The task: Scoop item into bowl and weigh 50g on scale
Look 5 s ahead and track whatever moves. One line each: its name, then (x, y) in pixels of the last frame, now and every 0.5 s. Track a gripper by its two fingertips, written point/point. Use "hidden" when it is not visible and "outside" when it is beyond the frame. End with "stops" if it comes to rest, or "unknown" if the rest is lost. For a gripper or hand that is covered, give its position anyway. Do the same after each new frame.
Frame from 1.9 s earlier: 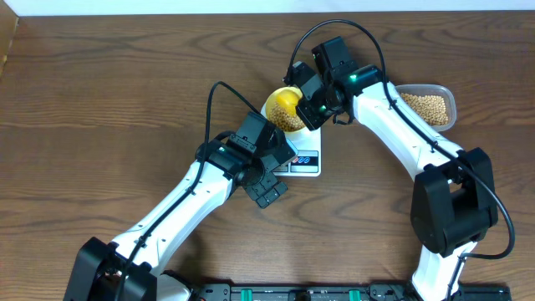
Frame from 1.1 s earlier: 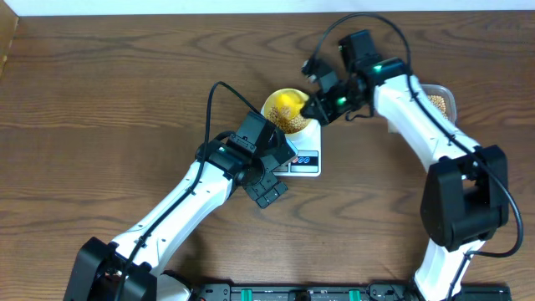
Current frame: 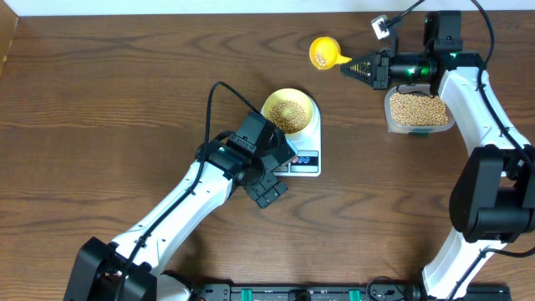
yellow measuring scoop: (333, 56) (335, 50) (337, 46) (338, 45) (339, 45) (341, 43) (341, 43) (342, 43) (344, 39) (343, 36) (337, 38)
robot's left gripper: (255, 160)/(278, 192) (255, 160)/(278, 192) (255, 160)/(278, 192) (255, 160)/(278, 192) (254, 143)/(279, 174) (187, 103)/(226, 108) (182, 99)/(220, 102) (167, 98)/(207, 100) (94, 80)/(138, 69) (96, 78)/(139, 68) (101, 84)/(144, 75)
robot's right gripper: (342, 67)/(342, 67) (344, 64)/(344, 64) (345, 60)/(345, 60) (346, 59)/(346, 59) (346, 58)/(346, 58) (348, 57)/(348, 57) (348, 56)/(348, 56) (348, 56)/(348, 56) (350, 50)/(350, 50) (350, 50)/(350, 50) (342, 54)/(342, 54)

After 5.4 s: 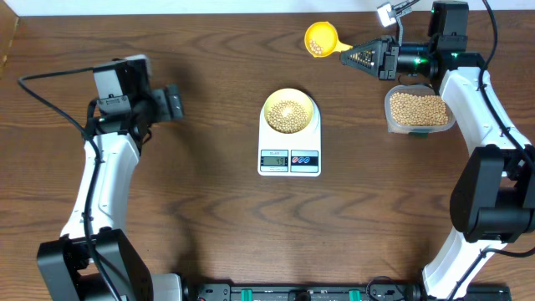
yellow measuring scoop: (330, 43) (330, 43) (330, 43) (331, 44) (331, 45) (338, 43) (340, 40) (340, 38) (336, 38) (325, 49) (313, 63)
robot's left gripper: (141, 99)/(180, 95) (218, 146)/(252, 154) (241, 164)/(272, 183) (245, 161)/(270, 190) (149, 102)/(189, 102) (81, 100)/(122, 88) (79, 100)/(120, 88) (80, 101)/(121, 89) (171, 130)/(204, 132) (237, 163)/(263, 188) (250, 175)/(268, 207)
robot's right gripper: (341, 57)/(341, 57) (341, 57)/(341, 57) (341, 58)/(341, 58) (339, 60)/(339, 60) (340, 59)/(340, 59) (345, 56)/(345, 56) (346, 53)/(346, 53) (346, 51)/(346, 51) (341, 51)/(341, 51) (332, 69)/(332, 69) (315, 87)/(315, 87)

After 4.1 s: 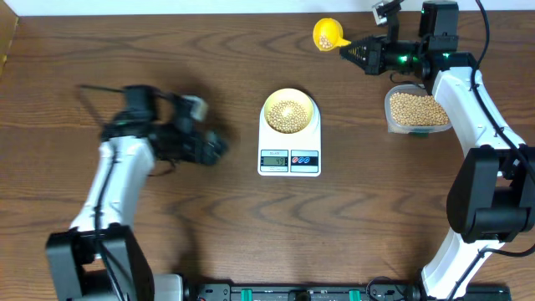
yellow measuring scoop: (335, 38) (323, 52) (310, 66) (298, 80) (296, 86) (294, 91) (297, 87) (313, 68) (334, 49) (352, 38) (355, 35)
robot's left gripper: (196, 141)/(226, 149) (242, 165)/(265, 193) (254, 175)/(271, 208) (256, 165)/(273, 198) (252, 159)/(273, 188) (252, 159)/(273, 188) (252, 158)/(274, 187) (251, 158)/(275, 186) (214, 125)/(249, 140) (166, 120)/(205, 121) (166, 120)/(205, 121)
robot's right gripper: (341, 51)/(341, 51) (328, 71)/(328, 71) (314, 89)/(314, 89) (308, 90)/(308, 90) (302, 97)/(302, 97) (305, 100)/(305, 100) (307, 98)/(307, 98) (325, 78)/(325, 78) (345, 62)/(345, 62) (362, 51)/(362, 51) (362, 49)/(362, 49)

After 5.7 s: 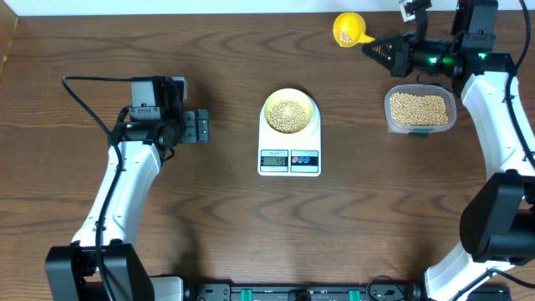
yellow measuring scoop: (357, 33) (362, 30) (364, 29) (329, 61) (293, 93) (306, 94) (310, 82) (311, 84) (305, 85) (300, 87) (303, 84)
robot's right gripper: (364, 48)/(364, 48) (369, 45)/(369, 45) (369, 44)/(369, 44) (307, 66)/(307, 66) (302, 103)/(302, 103) (313, 103)/(313, 103) (315, 93)/(315, 93) (317, 95)/(317, 95) (313, 95)/(313, 95) (308, 97)/(308, 97) (308, 96)/(308, 96)

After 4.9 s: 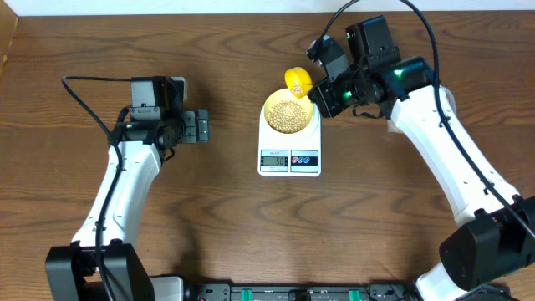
yellow measuring scoop: (303, 84) (303, 84) (304, 83) (334, 88) (382, 99) (431, 110) (429, 111) (426, 113) (424, 109) (426, 111) (427, 117)
robot's right gripper: (310, 95)/(310, 95) (310, 96)/(310, 96) (310, 94)/(310, 94) (311, 92)/(311, 92) (358, 77)/(358, 77) (432, 115)/(432, 115) (447, 109)/(447, 109) (425, 119)/(425, 119) (415, 122)/(416, 123) (415, 98)/(435, 112) (419, 68)/(448, 91)

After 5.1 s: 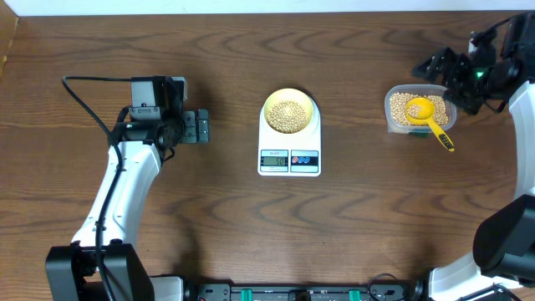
robot's right gripper: (412, 72)/(441, 95) (390, 106)/(421, 126) (406, 134)/(442, 153) (433, 107)/(470, 127) (432, 112)/(469, 132) stops

